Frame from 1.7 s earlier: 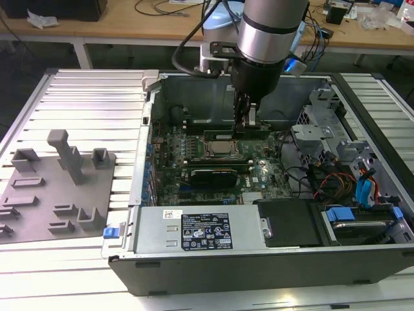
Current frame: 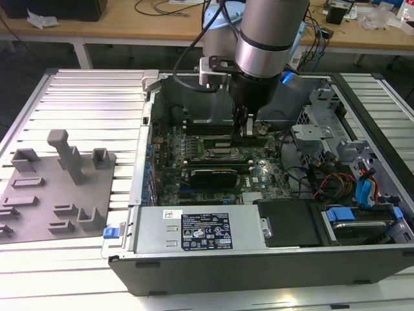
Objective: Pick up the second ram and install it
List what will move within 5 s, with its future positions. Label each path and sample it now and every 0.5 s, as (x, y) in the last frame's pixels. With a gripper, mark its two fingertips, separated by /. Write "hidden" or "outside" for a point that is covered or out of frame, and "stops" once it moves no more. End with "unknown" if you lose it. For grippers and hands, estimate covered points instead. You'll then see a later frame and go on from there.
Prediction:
green RAM stick: (235, 143) (235, 146) (234, 149) (230, 152) (224, 155) (222, 158) stops
robot gripper: (237, 143)/(236, 139) (236, 145)/(236, 142) (235, 148)/(235, 145) (230, 151)/(230, 148) (223, 154)/(223, 151) (220, 157)/(219, 154) stops

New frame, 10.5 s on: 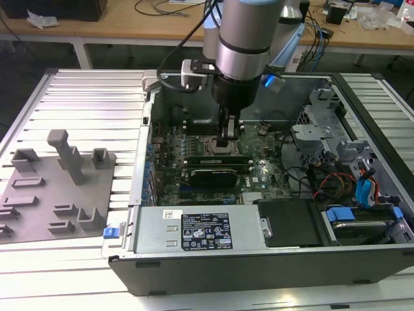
robot gripper: (223, 146)/(222, 140) (226, 146)/(225, 140) (229, 145)/(228, 140) (235, 146)/(234, 142) (242, 153)/(241, 149) (244, 157)/(244, 154) (243, 159)/(242, 155) (237, 157)/(237, 154) (220, 158)/(220, 154) (208, 159)/(208, 155) (206, 160)/(206, 156)

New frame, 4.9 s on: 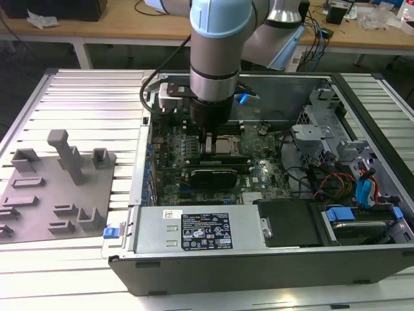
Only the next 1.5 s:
robot gripper: (204, 160)/(204, 157) (213, 158)/(213, 155) (218, 152)/(217, 149) (220, 143)/(219, 139)

